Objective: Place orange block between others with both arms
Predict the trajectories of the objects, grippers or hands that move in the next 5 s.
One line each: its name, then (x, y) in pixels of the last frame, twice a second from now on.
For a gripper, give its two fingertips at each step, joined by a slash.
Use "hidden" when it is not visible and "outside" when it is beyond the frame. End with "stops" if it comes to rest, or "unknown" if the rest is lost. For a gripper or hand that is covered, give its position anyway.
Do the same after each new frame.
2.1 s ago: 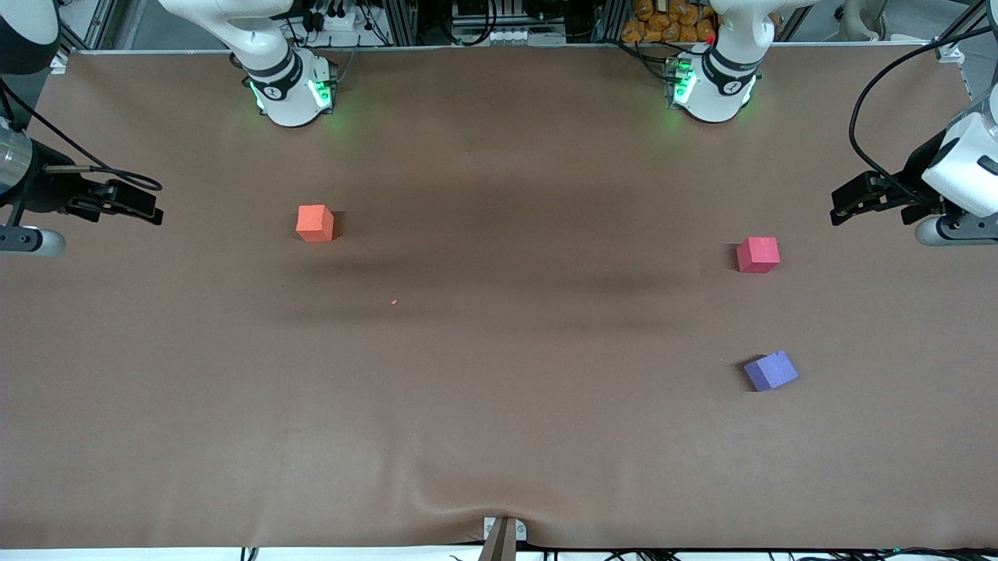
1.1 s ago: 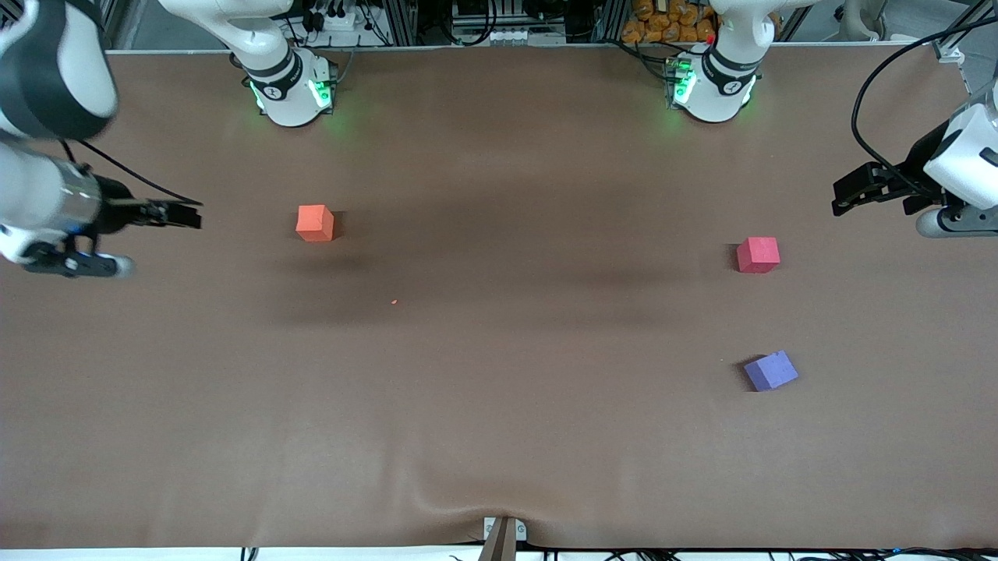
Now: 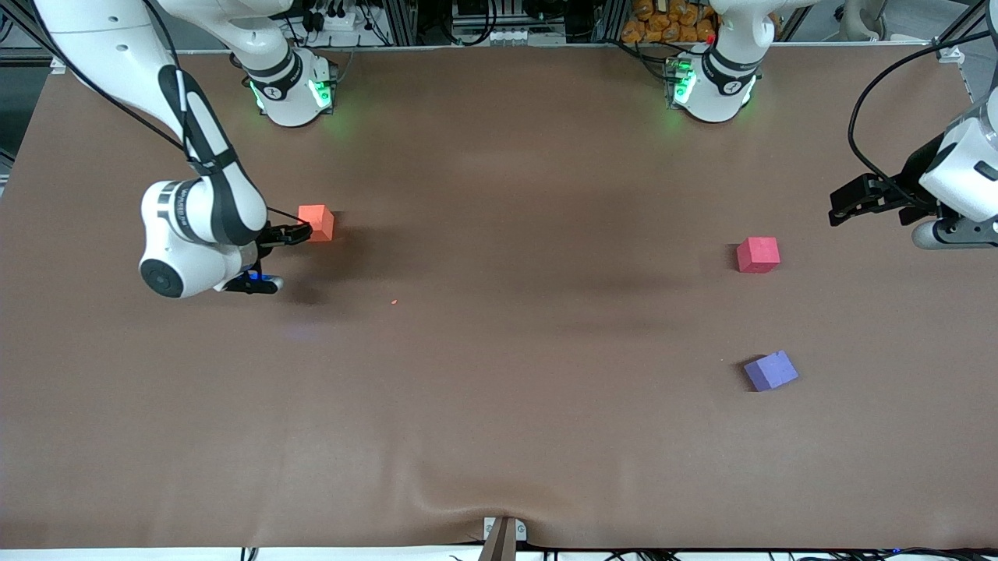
orange block: (315, 223) (315, 223) (315, 223) (314, 224) (317, 237) (332, 269) (403, 288) (466, 295) (491, 298) stops
robot's left gripper: (834, 221)/(898, 219) (829, 227)/(893, 226) (826, 230)/(889, 229) (826, 235)/(888, 234) (825, 238)/(887, 236) (824, 239)/(886, 238) (819, 244)/(881, 243) (806, 250)/(866, 250) (786, 261)/(843, 263) (767, 264)/(824, 266) (673, 287)/(725, 278)
robot's right gripper: (269, 224)/(306, 225) (282, 221)/(316, 223) (287, 223)/(321, 223) (293, 218)/(326, 218) (294, 229)/(312, 228) (308, 267)/(327, 265) (391, 282)/(411, 281) (468, 290)/(488, 289) (471, 290)/(506, 287) (437, 289)/(477, 288) (353, 286)/(395, 288)

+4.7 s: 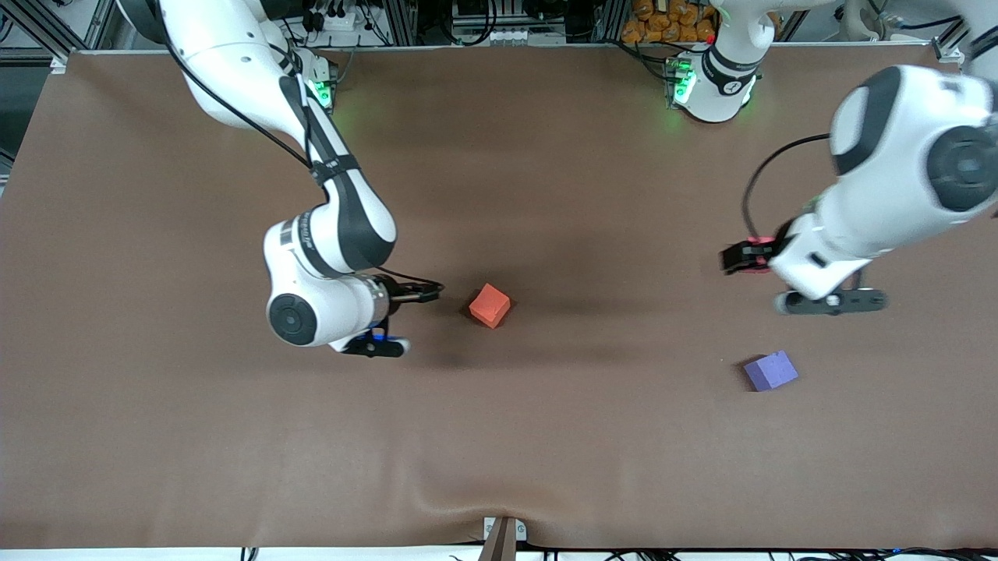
orange block: (490, 305) (490, 305) (490, 305) (490, 305) (490, 305) (490, 305) (490, 305) (490, 305) (512, 324) (557, 334) (635, 334)
robot's left gripper: (727, 270)/(782, 268) (621, 308)/(669, 294) (523, 324)/(565, 306) (489, 316)/(524, 292) (480, 322)/(509, 293) (476, 319)/(503, 289) (478, 317)/(504, 288) (483, 314)/(501, 293) (498, 330)/(514, 312) (544, 343)/(563, 324) (623, 351)/(645, 332)
robot's right gripper: (391, 287)/(433, 287) (300, 292)/(343, 296) (204, 321)/(247, 323) (229, 312)/(271, 309) (253, 283)/(298, 278) (158, 255)/(209, 253) (123, 223)/(179, 218) (95, 195)/(155, 191) (85, 180)/(145, 182) (60, 191)/(120, 196) (35, 189)/(95, 197)

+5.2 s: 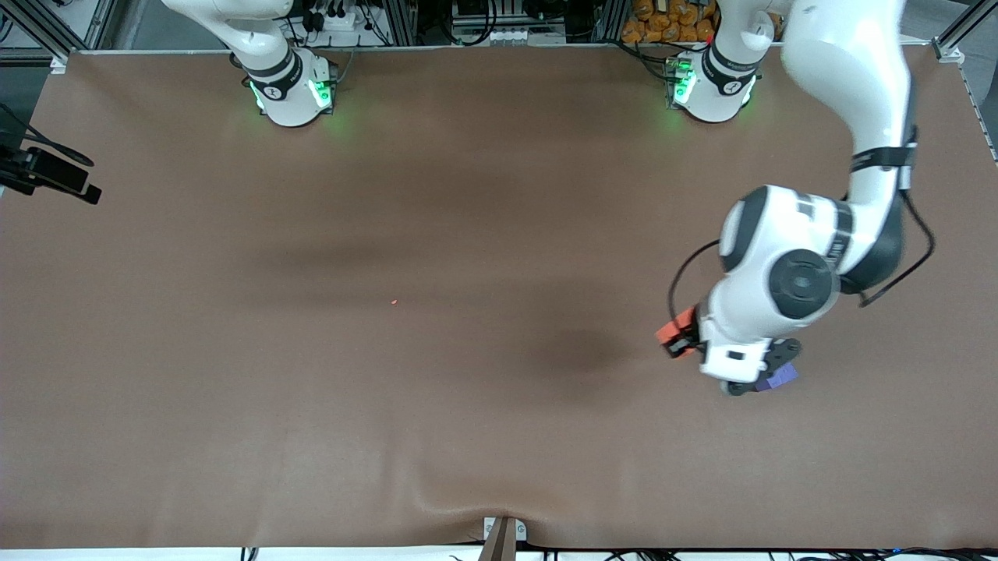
orange block: (681, 332) (740, 321) (765, 317) stops
robot's left gripper: (673, 344)/(697, 328) (730, 330)/(755, 319) (756, 322)/(781, 317) (752, 321)/(776, 319) (759, 321)/(784, 322) (756, 321)/(781, 323) (750, 322)/(774, 324) (753, 321)/(777, 323) (750, 320)/(790, 323) (751, 330)/(793, 330) (766, 324)/(814, 322)

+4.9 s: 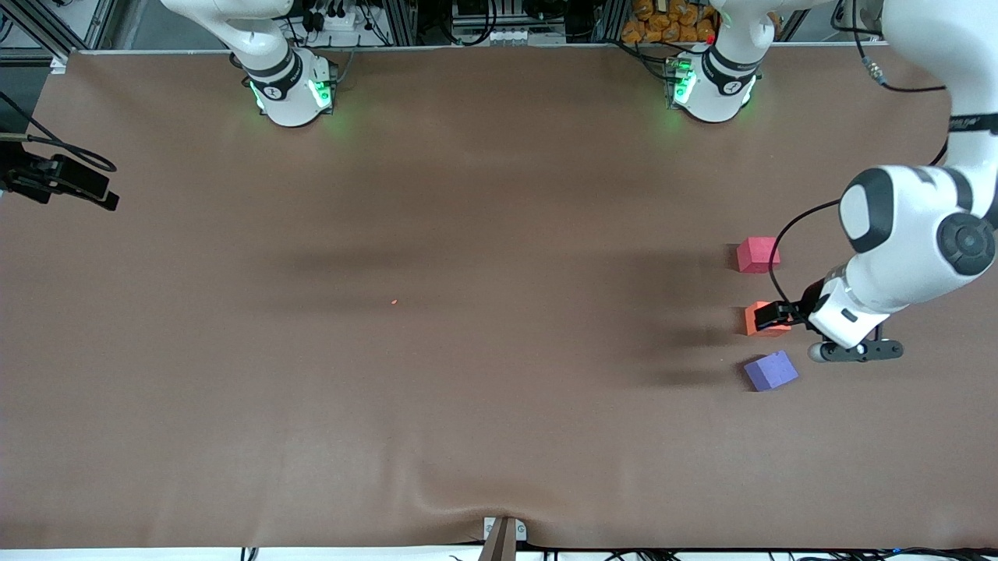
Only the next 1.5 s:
robot's left gripper: (759, 327)/(804, 325) (799, 295)/(856, 292) (810, 260)/(872, 257) (811, 206)/(874, 202)

